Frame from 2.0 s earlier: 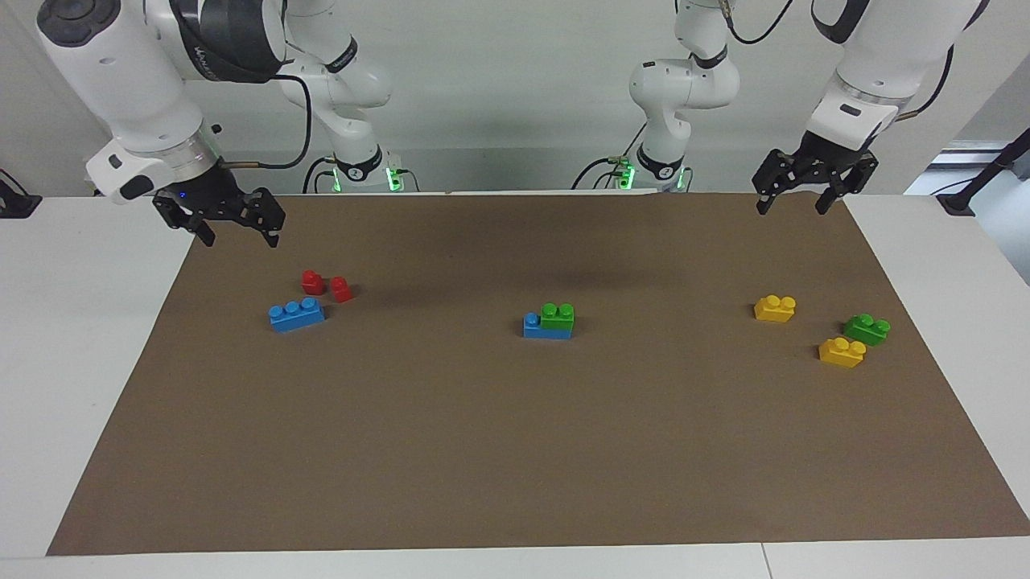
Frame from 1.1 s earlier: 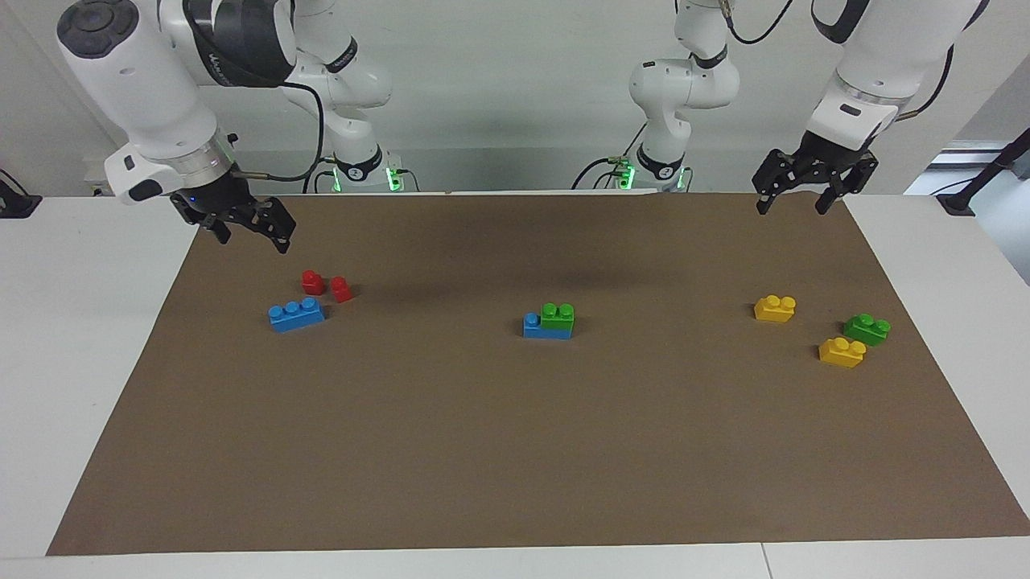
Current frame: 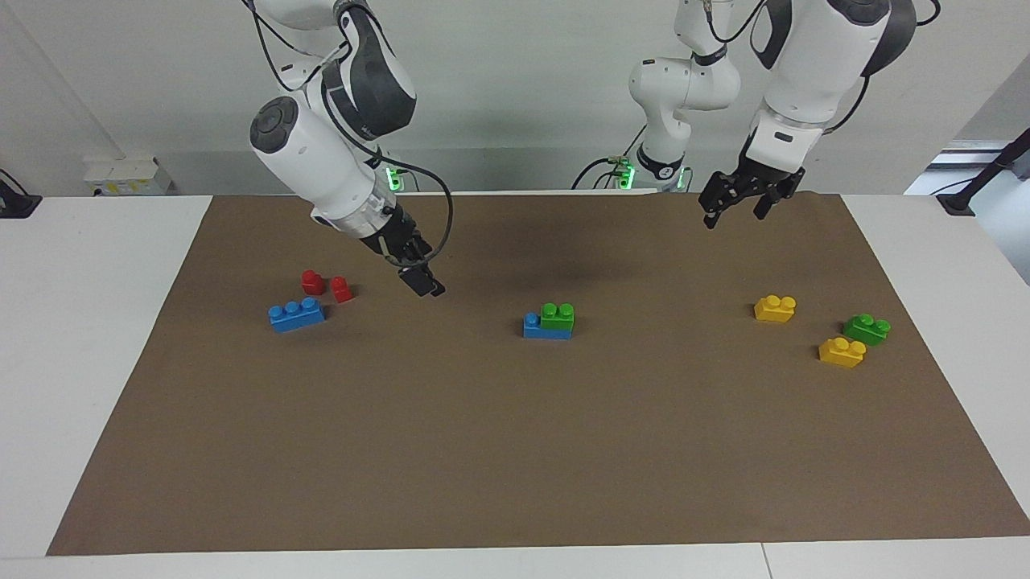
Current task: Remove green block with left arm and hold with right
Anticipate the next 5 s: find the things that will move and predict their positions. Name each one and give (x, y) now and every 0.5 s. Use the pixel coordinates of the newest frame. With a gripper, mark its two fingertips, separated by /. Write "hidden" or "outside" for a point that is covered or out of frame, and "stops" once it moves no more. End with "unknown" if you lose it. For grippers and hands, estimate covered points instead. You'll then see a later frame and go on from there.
green block: (557, 315) (557, 315) (557, 315) (557, 315) (557, 315) (557, 315) (557, 315) (556, 310) (552, 314) (555, 311) (589, 298)
robot's left gripper: (712, 225)/(758, 216) (647, 243)/(675, 219) (610, 261)/(614, 230) (582, 290)/(581, 257) (576, 306)/(571, 272) (577, 318)/(570, 283) (575, 332)/(567, 297) (574, 335)/(566, 300) (569, 332)/(564, 309) (563, 325)/(561, 312) (602, 303)/(599, 290)
robot's right gripper: (427, 254)/(439, 291) (476, 272)/(480, 311) (499, 282)/(501, 320) (509, 295)/(511, 332) (521, 299)/(524, 334) (524, 304)/(527, 339) (532, 306)/(535, 336) (535, 317)/(536, 330) stops

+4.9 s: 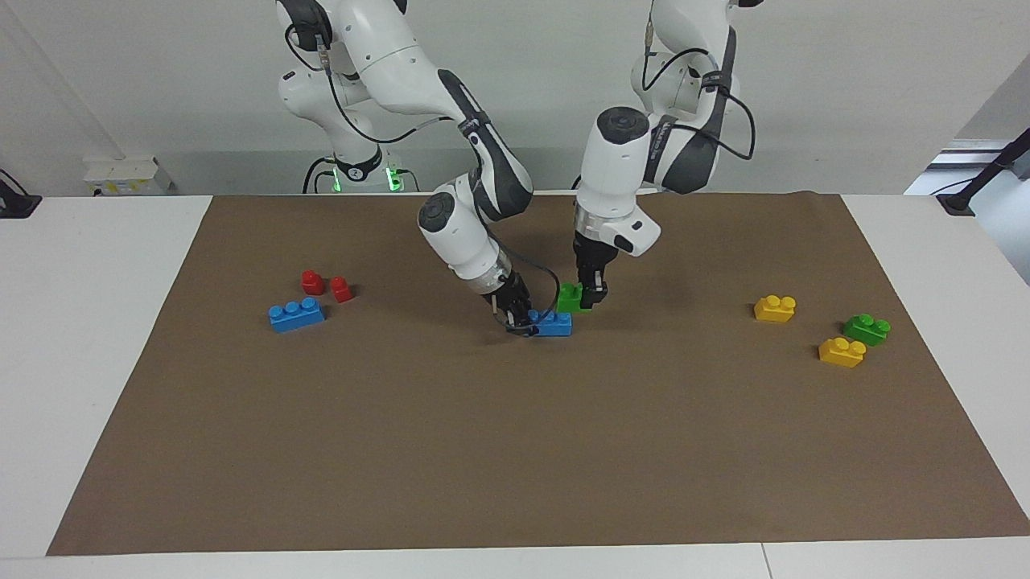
green block: (570, 298) (644, 299) (699, 315) (739, 335) (751, 352) (754, 359) stops
long blue block: (547, 323) (531, 328) (418, 338) (347, 346) (338, 347) stops
robot's left gripper: (585, 309)/(582, 296) (662, 310)/(659, 296) (727, 324)/(726, 311) (758, 349)/(759, 336) (766, 369)/(767, 356) (766, 372)/(767, 359) (771, 376)/(772, 360) (780, 383)/(789, 350) (791, 343)/(819, 318) (788, 281)/(834, 269) (781, 226)/(831, 220)
robot's right gripper: (535, 321)/(535, 333) (518, 325)/(519, 339) (389, 342)/(388, 357) (332, 343)/(330, 358) (325, 346)/(323, 360) (326, 341)/(325, 364) (315, 321)/(312, 358) (269, 268)/(290, 297) (263, 212)/(313, 220) (247, 222)/(304, 223) (240, 224)/(297, 225)

